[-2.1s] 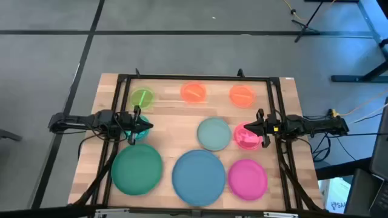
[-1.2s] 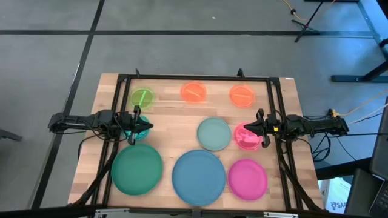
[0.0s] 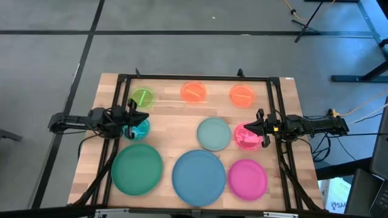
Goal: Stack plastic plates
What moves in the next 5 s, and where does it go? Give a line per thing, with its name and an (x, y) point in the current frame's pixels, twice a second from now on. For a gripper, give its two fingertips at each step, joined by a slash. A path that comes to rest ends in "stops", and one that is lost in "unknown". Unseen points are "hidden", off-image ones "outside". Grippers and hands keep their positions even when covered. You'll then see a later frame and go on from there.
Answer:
large green plate: (137, 169) (137, 169) (137, 169) (137, 169) (137, 169) (137, 170) (137, 172) (137, 174) (145, 178) (155, 184) (154, 175)
large blue plate: (199, 177) (199, 177) (199, 177) (199, 177) (199, 177) (199, 177) (199, 177) (199, 177) (202, 177) (206, 177) (207, 177)
robot's left gripper: (148, 114)/(148, 115) (155, 118)/(155, 119) (157, 116)/(157, 116) (156, 113)/(156, 114) (154, 109)/(154, 110) stops
robot's right gripper: (244, 127)/(244, 126) (245, 121)/(245, 121) (227, 125)/(227, 125) (197, 132)/(197, 131) (171, 138)/(171, 136) (160, 152)/(161, 147) (157, 159)/(158, 154) (159, 164)/(160, 159) (159, 163)/(160, 159) (159, 159)/(159, 159) (157, 144)/(157, 144)

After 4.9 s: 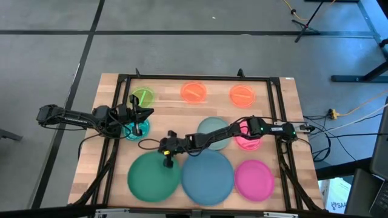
large green plate: (154, 176) (154, 171) (155, 168) (156, 168) (158, 161) (168, 162) (182, 171) (200, 181) (207, 172) (208, 176) (207, 178)
robot's right gripper: (158, 149)/(158, 149) (158, 142)/(158, 141) (162, 147)/(163, 141) (163, 147)/(163, 144) (160, 136)/(160, 136) (165, 138)/(165, 138) (175, 146)/(175, 146) (190, 159)/(190, 159) (206, 145)/(206, 145) (207, 150)/(207, 150) (206, 154)/(206, 152)

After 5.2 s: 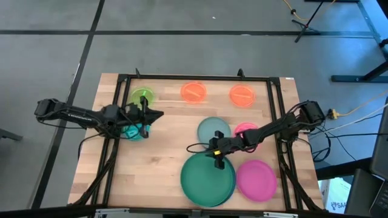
magenta plate: (256, 180) (256, 180) (256, 180) (256, 180) (255, 182) (254, 184) (246, 183) (231, 180) (217, 176) (211, 175) (208, 175)
robot's left gripper: (165, 114)/(165, 115) (183, 126)/(183, 127) (189, 143)/(189, 144) stops
robot's right gripper: (206, 156)/(206, 151) (223, 166)/(222, 160) (244, 167)/(245, 160) (250, 166)/(250, 159) (250, 165)/(250, 162) (251, 164)/(251, 163) (249, 165)/(249, 165) (243, 166)/(243, 166) (223, 157)/(223, 157) (213, 157)/(213, 156) (213, 154)/(213, 154)

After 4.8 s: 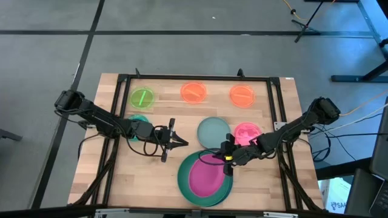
magenta plate: (208, 175) (208, 174) (206, 174) (203, 176) (201, 178) stops
gray-green plate: (214, 133) (214, 133) (214, 133) (214, 133) (214, 133) (214, 133) (213, 133) (223, 129) (222, 125) (213, 134) (205, 155)
robot's right gripper: (213, 156)/(213, 155) (213, 154)/(213, 154) (212, 159)/(212, 159) (213, 161)/(213, 156) (225, 151)/(226, 146) (225, 148)/(225, 143) (224, 145)/(224, 141) (224, 144)/(224, 143) (223, 141)/(223, 141) (216, 153)/(216, 152) (213, 175)/(213, 175)

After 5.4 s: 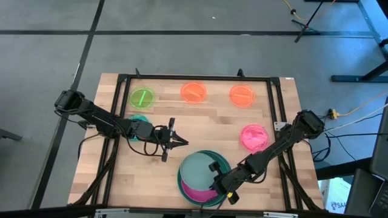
small translucent pink plate: (254, 138) (254, 138) (254, 138) (254, 138) (254, 138) (254, 138) (254, 138) (254, 138) (253, 136) (242, 138) (220, 148)
robot's right gripper: (211, 189)/(211, 189) (214, 194)/(213, 194) (212, 190)/(212, 190) (212, 190)/(212, 190) (216, 192)/(213, 186) (228, 178)/(227, 172) (241, 161)/(241, 156) (248, 151)/(250, 146) (248, 148)/(248, 148) (240, 150)/(240, 150) (223, 159)/(223, 159)

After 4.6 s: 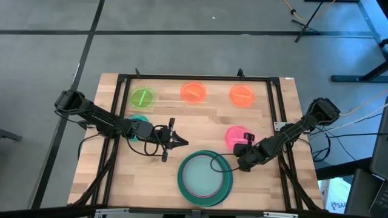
small translucent pink plate: (239, 139) (217, 151) (207, 163) (203, 169) stops
robot's left gripper: (188, 143)/(188, 144) (188, 143)/(188, 144) (188, 143)/(188, 144) (188, 143)/(188, 144) (189, 142)/(189, 143) (187, 136)/(187, 140) (167, 134)/(169, 139) (152, 135)/(154, 139) (148, 133)/(151, 137) (144, 131)/(146, 135) (145, 132)/(145, 132)
robot's right gripper: (237, 152)/(237, 152) (220, 161)/(220, 161) (213, 177)/(213, 177) (213, 183)/(213, 183) (214, 184)/(212, 179) (212, 180)/(210, 173) stops

